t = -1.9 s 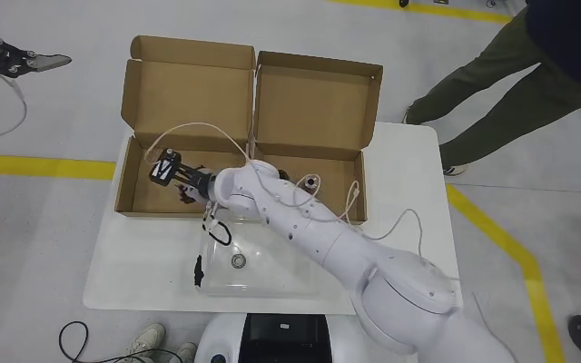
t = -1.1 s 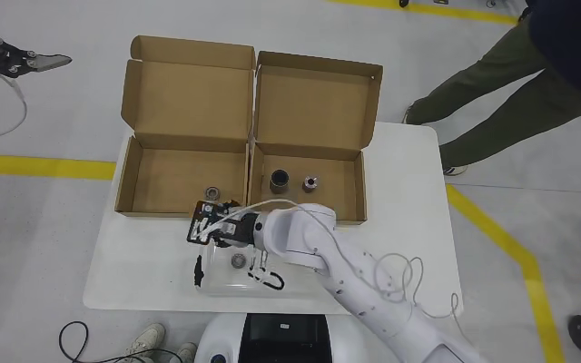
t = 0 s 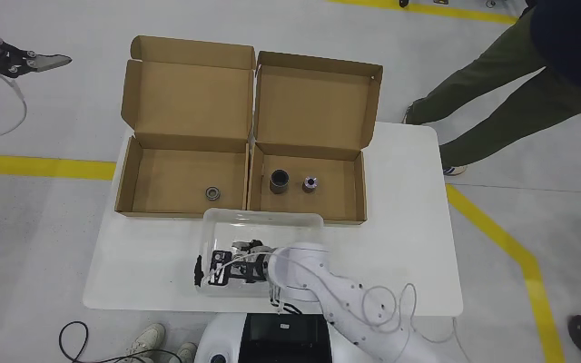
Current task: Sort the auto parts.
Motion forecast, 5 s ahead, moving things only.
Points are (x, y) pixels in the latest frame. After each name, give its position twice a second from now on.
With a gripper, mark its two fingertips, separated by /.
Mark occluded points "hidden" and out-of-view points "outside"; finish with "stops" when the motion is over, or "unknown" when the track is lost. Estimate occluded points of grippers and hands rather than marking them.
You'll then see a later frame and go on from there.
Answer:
metal roller bearing: (238, 260) (238, 260) (238, 260) (235, 258) (224, 242) (207, 215) (196, 183) (191, 154) (195, 147) (202, 144) (215, 158)
robot's right gripper: (236, 272)/(240, 247) (235, 276)/(239, 248) (235, 272)/(237, 250) (232, 261)/(233, 253) (225, 257)/(227, 248) (205, 227)/(207, 217) (191, 195)/(194, 182) (187, 166)/(192, 151) (185, 162)/(191, 146) (195, 157)/(201, 143) (209, 165)/(214, 156)

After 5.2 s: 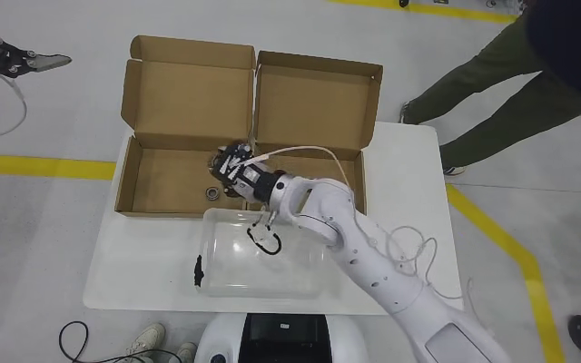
metal roller bearing: (217, 162) hidden hidden hidden hidden hidden hidden (220, 184) stops
robot's right gripper: (210, 169)/(216, 161) (205, 181)/(209, 174) (210, 179)/(214, 173) (219, 181)/(224, 175) (212, 187)/(227, 169) (191, 187)/(212, 157) (170, 188)/(190, 153) (193, 210)/(216, 164) (232, 210)/(266, 158) (275, 208)/(316, 164) (309, 218)/(355, 182)

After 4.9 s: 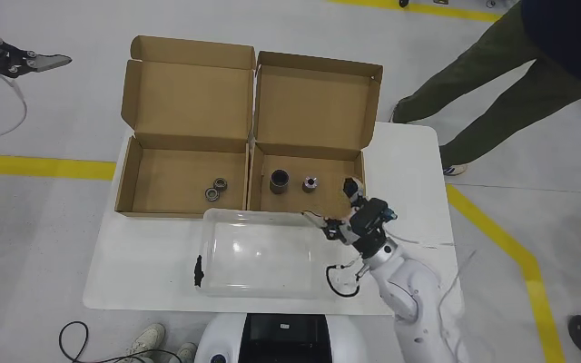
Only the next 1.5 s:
robot's right gripper: (302, 216)/(348, 178) (343, 229)/(394, 199) (378, 249)/(434, 223) (386, 254)/(446, 229)

